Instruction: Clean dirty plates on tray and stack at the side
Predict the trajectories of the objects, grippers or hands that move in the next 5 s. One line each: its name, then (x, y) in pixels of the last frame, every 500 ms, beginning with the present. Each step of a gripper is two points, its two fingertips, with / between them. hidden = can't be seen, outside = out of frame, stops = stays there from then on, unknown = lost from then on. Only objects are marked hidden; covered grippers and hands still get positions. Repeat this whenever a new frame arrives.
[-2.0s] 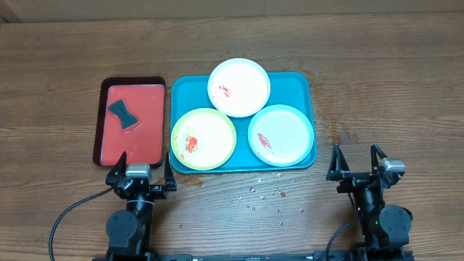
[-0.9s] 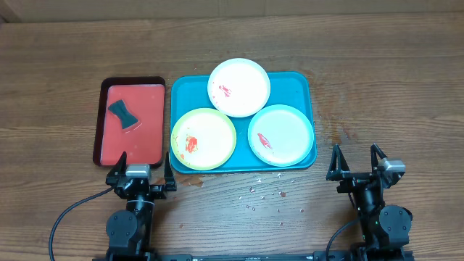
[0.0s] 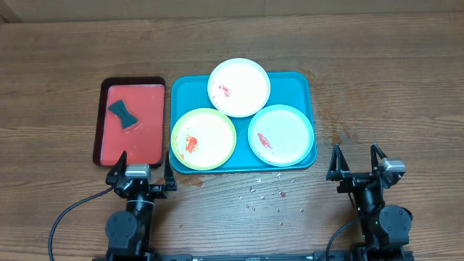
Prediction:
robot's left gripper: (127, 152)/(167, 153) (136, 142)/(179, 153) (112, 130)/(165, 142) (104, 93)/(151, 93) (87, 100)/(126, 82) (99, 119)/(127, 96) (113, 125)/(139, 105) (124, 125)/(141, 113) (133, 118)/(133, 118) (115, 118)/(141, 99) (119, 106)/(130, 99)

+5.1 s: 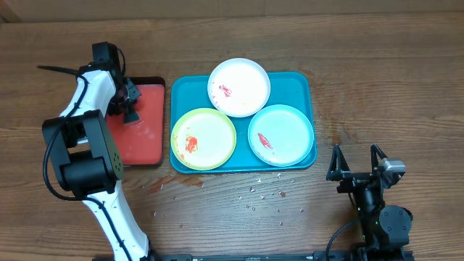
green and pink sponge: (128, 111) (128, 112) (129, 114) (130, 115) (129, 115) (129, 115) (129, 113) (129, 113) (120, 97) (117, 96) (118, 101)
robot's left gripper: (124, 103)/(126, 102) (115, 120)/(141, 102) (129, 122)/(136, 117) (131, 123)/(135, 120) (116, 117)/(141, 99) (127, 104)/(129, 102) (124, 121)/(140, 110) (132, 120)/(132, 120) (115, 88)/(115, 88) (130, 121)/(130, 121) (125, 104)/(125, 104)

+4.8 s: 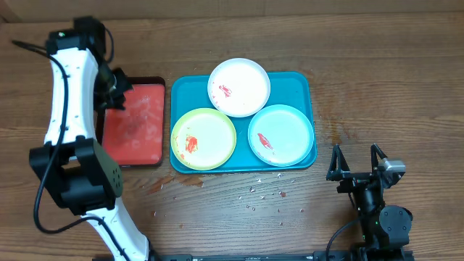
green and pink sponge: (117, 100) (120, 104) (169, 115) (204, 135) (208, 146) stops
robot's left gripper: (121, 105)/(121, 105) (132, 131)/(132, 131) (171, 109)/(171, 109) (217, 139)/(217, 139) (198, 144)/(225, 140) (182, 112)/(202, 109) (129, 102)/(166, 89) (130, 105)/(166, 92) stops
robot's right gripper: (331, 146)/(367, 146) (331, 146)/(367, 146) (331, 146)/(367, 146) (331, 146)/(367, 146) (331, 146)/(367, 146) (331, 146)/(367, 146) (332, 145)/(367, 142) (334, 144)/(372, 126) (289, 77)/(309, 69) (230, 108)/(253, 105) (224, 116)/(241, 116)

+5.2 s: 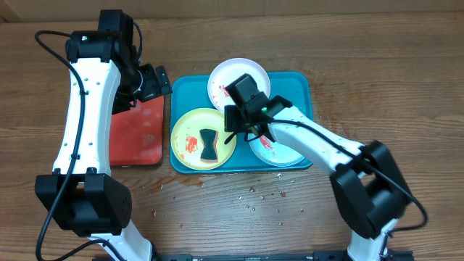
green and pink sponge: (209, 145) (209, 145) (209, 145) (209, 145) (210, 146) (209, 146) (199, 148) (183, 143) (189, 130) (198, 130) (189, 134)
robot's left gripper: (133, 106)/(168, 92) (144, 109)/(177, 97) (185, 128)/(202, 123) (200, 138)/(215, 135) (198, 142)/(212, 139) (200, 141)/(209, 139) (204, 146)/(204, 146) (167, 137)/(167, 137) (191, 119)/(192, 119) (197, 122)/(197, 122) (183, 131)/(184, 131)
robot's right gripper: (225, 120)/(240, 120) (231, 130)/(237, 130) (231, 129)/(236, 129) (231, 129)/(235, 129) (230, 129)/(235, 129) (230, 129)/(235, 129) (229, 127)/(234, 127) (227, 128)/(231, 128) stops

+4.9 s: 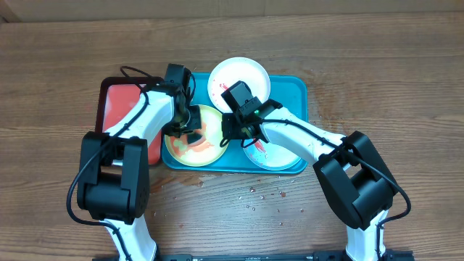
green and pink sponge: (193, 135) (171, 126) (147, 110) (101, 107) (99, 107) (99, 107) (103, 107) (105, 110) stops
yellow plate: (196, 136) (200, 136) (203, 131) (210, 119) (216, 112) (213, 100) (203, 88) (206, 83) (218, 69) (295, 65) (344, 73)
robot's left gripper: (188, 129)/(188, 129) (166, 116)/(167, 116) (154, 92)/(154, 92) (95, 95)/(95, 95) (90, 96)/(90, 96) (91, 92)/(91, 92) (98, 97)/(98, 97) stops
robot's right gripper: (228, 129)/(231, 129) (230, 130)/(232, 130) (230, 127)/(231, 127) (240, 107)/(240, 107) (247, 102)/(247, 102) (239, 82)/(239, 82) (217, 78)/(217, 78) (210, 75)/(210, 75) (228, 69)/(228, 69) (348, 59)/(348, 59) (375, 99)/(377, 100)

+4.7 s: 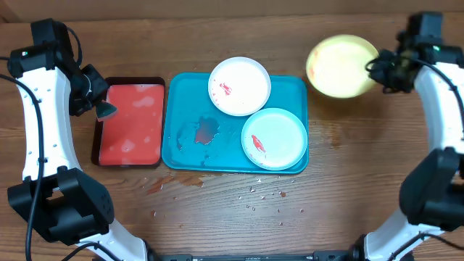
yellow plate: (343, 66) (345, 77) (348, 88) (349, 92) stops
white plate: (239, 86) (239, 86) (239, 86) (239, 87) (235, 88) (225, 92) (221, 93) (218, 97) (214, 102) (212, 103) (208, 104)
robot's right gripper: (373, 78)/(373, 78) (362, 91)/(379, 105) (292, 64)/(311, 70) (255, 71)/(276, 71) (252, 81)/(265, 80) (240, 88)/(253, 86) (237, 84)/(250, 83) (232, 104)/(243, 103) (237, 87)/(249, 86) (236, 84)/(248, 82) (234, 95)/(236, 94)

